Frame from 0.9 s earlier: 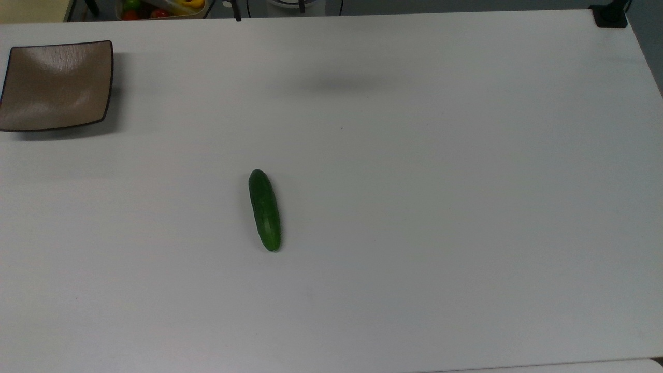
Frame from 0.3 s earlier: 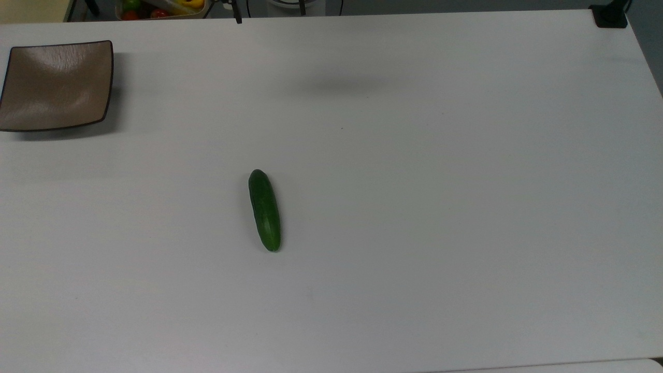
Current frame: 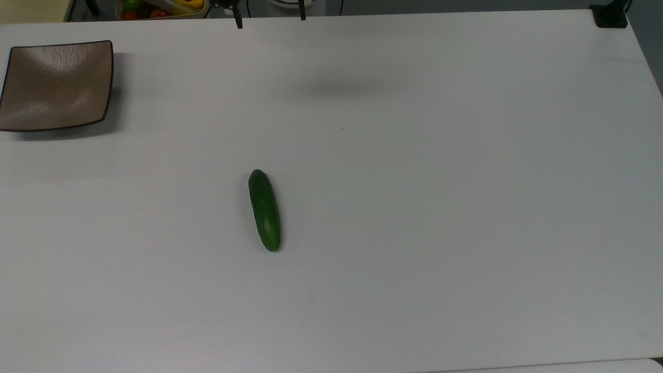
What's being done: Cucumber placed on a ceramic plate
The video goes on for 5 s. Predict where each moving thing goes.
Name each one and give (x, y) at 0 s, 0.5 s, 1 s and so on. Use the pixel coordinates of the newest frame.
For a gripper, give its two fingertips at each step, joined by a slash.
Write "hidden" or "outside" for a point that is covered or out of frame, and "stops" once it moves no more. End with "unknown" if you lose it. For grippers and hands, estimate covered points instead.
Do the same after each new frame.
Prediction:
green cucumber: (265, 210) (265, 210) (265, 210) (265, 210) (265, 210) (265, 210) (265, 210) (263, 211) (253, 200) (226, 152) (197, 85)
gripper: (242, 23)/(299, 16) (241, 79)/(298, 72) (246, 142)/(299, 136) (243, 182)/(292, 176) (244, 199)/(291, 193) (241, 209)/(287, 204) (243, 211)/(283, 206) (252, 212)/(274, 209) (244, 209)/(267, 207) (211, 146)/(238, 146) (192, 80)/(220, 80)

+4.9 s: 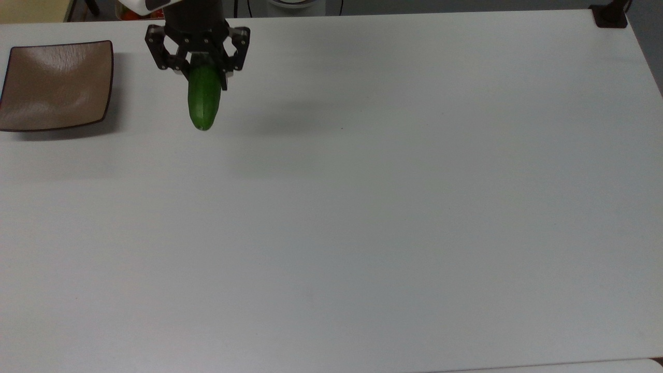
green cucumber: (204, 89) (152, 59) (67, 44) (25, 53) (36, 77) (49, 84) (58, 85) (65, 85) stops
gripper: (195, 86)/(222, 86) (142, 55)/(169, 53) (43, 34)/(70, 34) (11, 56)/(36, 58) (30, 78)/(53, 80) (41, 85)/(63, 86) (38, 85)/(72, 86) (26, 81)/(73, 83) (6, 35)/(63, 41) outside outside

